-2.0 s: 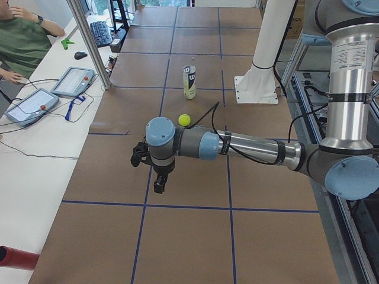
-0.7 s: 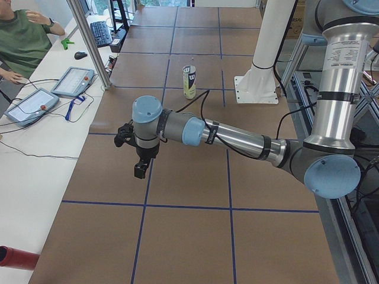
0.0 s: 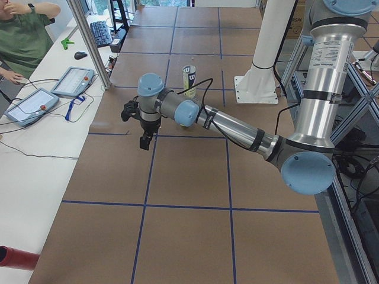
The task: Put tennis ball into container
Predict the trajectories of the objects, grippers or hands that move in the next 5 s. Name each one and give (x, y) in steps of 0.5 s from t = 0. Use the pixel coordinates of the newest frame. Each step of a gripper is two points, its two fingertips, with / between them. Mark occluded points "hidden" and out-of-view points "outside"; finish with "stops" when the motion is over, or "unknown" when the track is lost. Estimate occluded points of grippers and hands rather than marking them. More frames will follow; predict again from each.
yellow tennis ball: hidden hidden (184, 120) (184, 120) (184, 120) (184, 121) (183, 109) (182, 98) (183, 84) (184, 69) (186, 61)
robot gripper: (144, 150)/(150, 141) (157, 136)/(161, 128) (170, 122)/(173, 115) (179, 122)/(180, 115) (185, 127)/(184, 119) (187, 128)/(185, 119) (186, 116)/(184, 108) (185, 105)/(183, 97) (185, 91)/(183, 83) (187, 75)/(185, 67) (188, 67)/(186, 60)

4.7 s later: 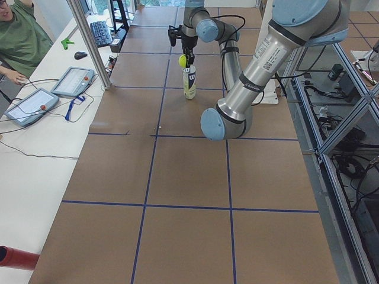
yellow tennis ball: (185, 61) (187, 61) (188, 61) (189, 65) (189, 72) hidden hidden (189, 72) stops
robot gripper: (188, 67)/(185, 60) (189, 67)/(186, 60) (191, 66)/(187, 60) (191, 66)/(188, 60) (190, 69)/(188, 61) (173, 87)/(174, 80) (155, 106)/(159, 98) (138, 149)/(148, 136) (152, 185)/(158, 174) (159, 202)/(163, 192) (161, 207)/(164, 198)

